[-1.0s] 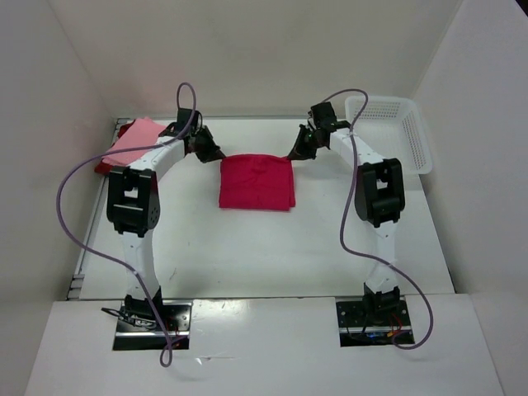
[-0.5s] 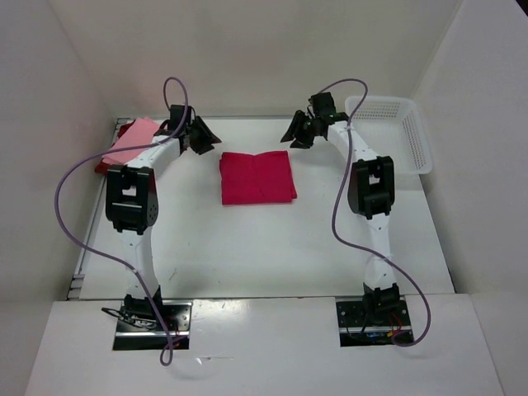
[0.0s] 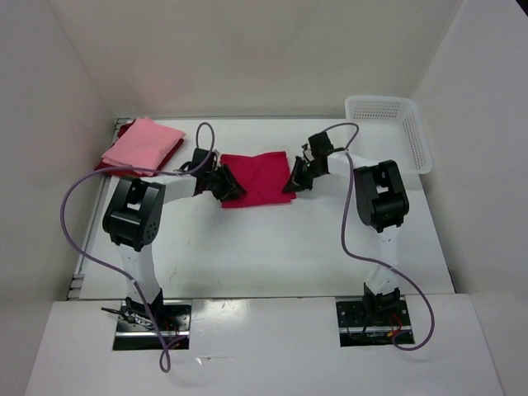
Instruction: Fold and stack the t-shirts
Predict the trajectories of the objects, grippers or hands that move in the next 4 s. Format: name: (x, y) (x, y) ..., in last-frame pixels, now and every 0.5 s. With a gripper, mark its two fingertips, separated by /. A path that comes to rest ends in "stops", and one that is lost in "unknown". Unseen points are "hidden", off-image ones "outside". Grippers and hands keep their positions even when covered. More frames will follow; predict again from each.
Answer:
crimson folded t-shirt: (257, 179) (254, 183) (250, 184) (248, 184) (248, 184) (256, 180) (236, 139) (193, 142) (154, 145)
robot's left gripper: (239, 197)/(245, 192) (227, 196)/(235, 190) (224, 169)/(231, 162) (211, 171)/(219, 161) (206, 196)/(216, 187) (237, 186)/(237, 186) (217, 114)/(217, 114) (127, 175)/(134, 153) (141, 182)/(152, 162)
robot's right gripper: (283, 191)/(283, 191) (285, 193)/(285, 193) (271, 158)/(271, 158) (270, 164)/(270, 164) (272, 143)/(279, 147) (284, 161)/(291, 165) (304, 174)/(311, 179) (301, 176)/(308, 181) (286, 199)/(304, 208)

